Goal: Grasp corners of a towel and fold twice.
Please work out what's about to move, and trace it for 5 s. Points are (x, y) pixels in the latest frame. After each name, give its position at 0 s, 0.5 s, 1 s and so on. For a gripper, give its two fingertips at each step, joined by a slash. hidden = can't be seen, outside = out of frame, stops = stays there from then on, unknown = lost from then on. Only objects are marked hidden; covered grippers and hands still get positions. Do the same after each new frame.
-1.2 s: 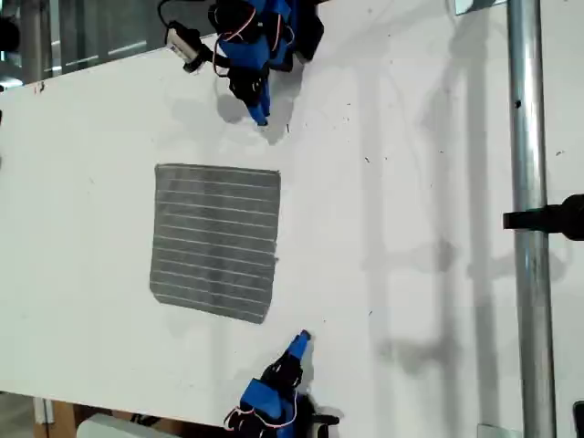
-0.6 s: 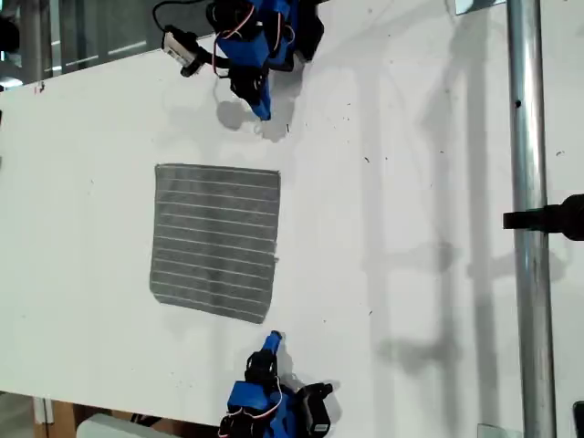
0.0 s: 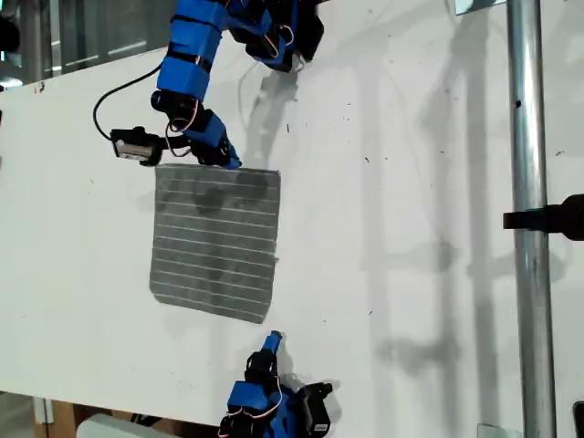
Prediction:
gray striped towel: (215, 241) (215, 241) (215, 241) (215, 241) (214, 240) (214, 239) (216, 238) (216, 237) (220, 237) (239, 242) (222, 233)
robot's left gripper: (278, 330)/(278, 330) (278, 330)/(278, 330) (278, 330)/(278, 330) (278, 330)/(278, 330) (272, 331)/(272, 331) (241, 316)/(237, 324) (246, 303)/(235, 320) (257, 303)/(250, 317) (259, 299)/(258, 300) (262, 318)/(262, 318) (217, 292)/(216, 293)
robot's right gripper: (232, 166)/(232, 165) (239, 176)/(230, 154) (258, 174)/(248, 154) (260, 176)/(255, 166) (261, 178)/(261, 177) (264, 178)/(264, 177) (267, 178)/(266, 178) (265, 179)/(265, 179) (264, 180)/(264, 179) (282, 179)/(282, 179) (217, 165)/(217, 164)

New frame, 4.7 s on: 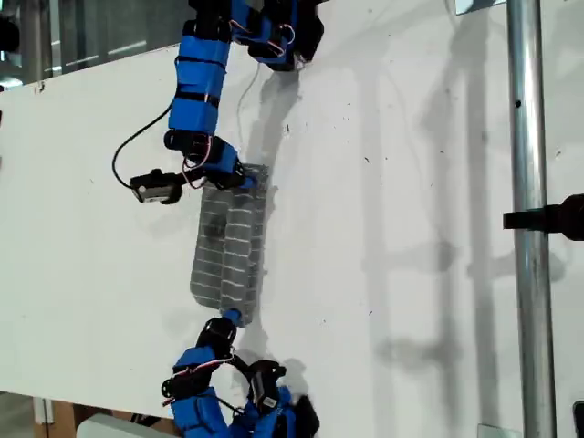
gray striped towel: (230, 242) (216, 227) (213, 227) (214, 228) (216, 230) (218, 230) (221, 224) (223, 218) (233, 184) (232, 198) (229, 204)
robot's left gripper: (237, 312)/(237, 313) (201, 279)/(201, 280) (201, 279)/(201, 280) (219, 291)/(216, 298) (195, 309)/(191, 328) (248, 317)/(244, 325) (281, 327)/(277, 329) (285, 327)/(281, 330) stops
robot's right gripper: (249, 174)/(249, 174) (197, 163)/(197, 163) (207, 166)/(207, 165) (237, 167)/(235, 163) (218, 142)/(215, 111) (234, 135)/(241, 100) (231, 169)/(238, 138) (232, 157)/(232, 156) (228, 121)/(228, 120) (210, 195)/(210, 195) (171, 219)/(175, 211)

